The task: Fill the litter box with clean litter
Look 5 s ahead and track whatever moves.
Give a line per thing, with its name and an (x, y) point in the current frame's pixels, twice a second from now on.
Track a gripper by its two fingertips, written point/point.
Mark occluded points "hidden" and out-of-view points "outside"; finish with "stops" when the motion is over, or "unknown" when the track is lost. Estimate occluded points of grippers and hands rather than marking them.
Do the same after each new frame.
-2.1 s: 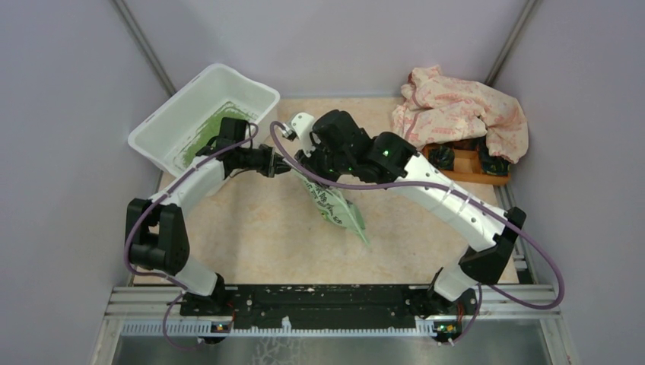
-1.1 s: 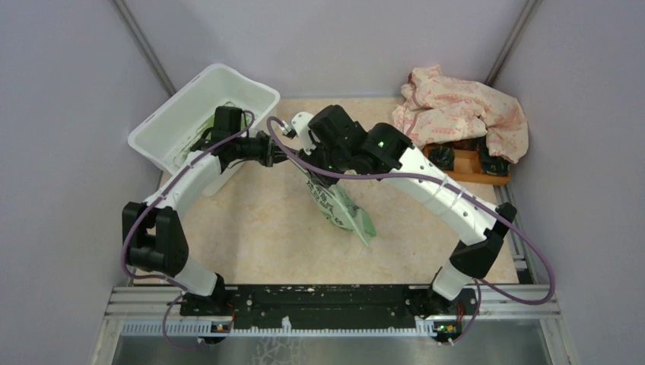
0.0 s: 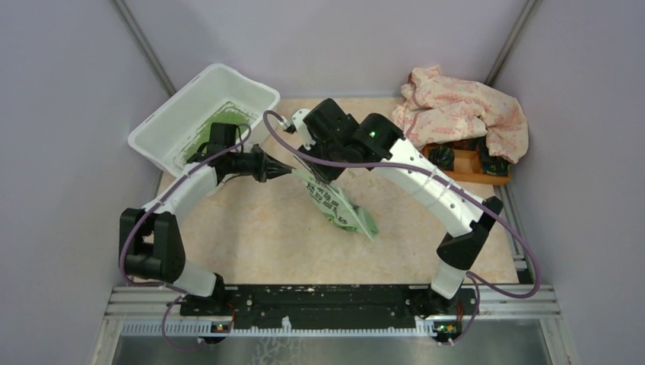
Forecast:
robot's left gripper: (295, 169)/(295, 169) (298, 167)/(298, 167) (299, 165)/(299, 165) (291, 172)/(291, 172) (289, 177)/(289, 177) (288, 175)/(288, 175) (288, 176)/(288, 176) (294, 180)/(294, 180) (296, 180)/(296, 180) (296, 179)/(296, 179) (291, 182)/(291, 182)
robot's right gripper: (319, 177)/(324, 172) (320, 182)/(324, 177) (319, 184)/(323, 179) (320, 187)/(324, 182) stops

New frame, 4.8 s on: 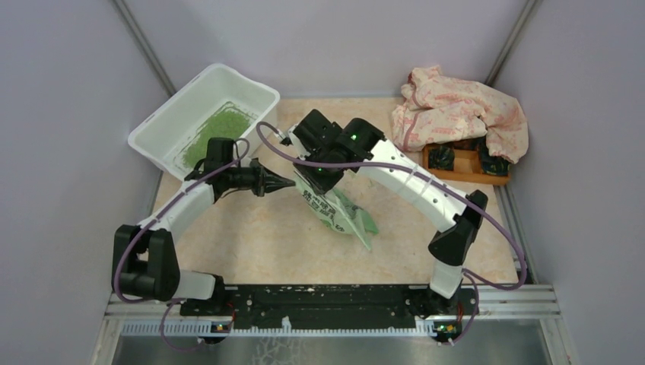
green litter bag: (336, 204) (335, 204) (335, 206) (334, 207) (333, 210) (332, 212) (331, 214) (331, 215) (331, 215) (336, 205) (343, 182)
robot's left gripper: (294, 182)/(294, 182) (286, 180)/(286, 180) (285, 181)/(285, 181) (285, 189)/(285, 189) (286, 193)/(286, 193) (286, 187)/(286, 187) (287, 186)/(287, 186) (287, 186)/(287, 186) (287, 186)/(287, 186) (285, 183)/(285, 183) (277, 178)/(278, 166)
robot's right gripper: (318, 192)/(322, 187) (320, 191)/(325, 186) (318, 195)/(322, 190) (317, 197)/(321, 192) (313, 202)/(318, 197) (312, 205)/(316, 201) (309, 213)/(315, 207) (307, 218)/(317, 205) (331, 242)/(340, 225) (357, 213)/(358, 212) (365, 169)/(366, 169)

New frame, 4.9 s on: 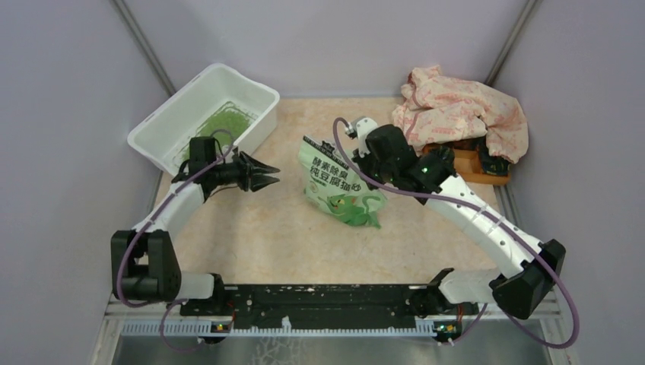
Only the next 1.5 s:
green litter bag: (341, 185) (364, 166) (366, 160) (367, 155)
robot's left gripper: (279, 178)/(279, 170) (277, 171)/(279, 157) (296, 161)/(302, 149) (307, 176)/(319, 167)
robot's right gripper: (363, 174)/(364, 174) (391, 148)/(391, 148) (393, 136)/(393, 136) (379, 143)/(395, 139)

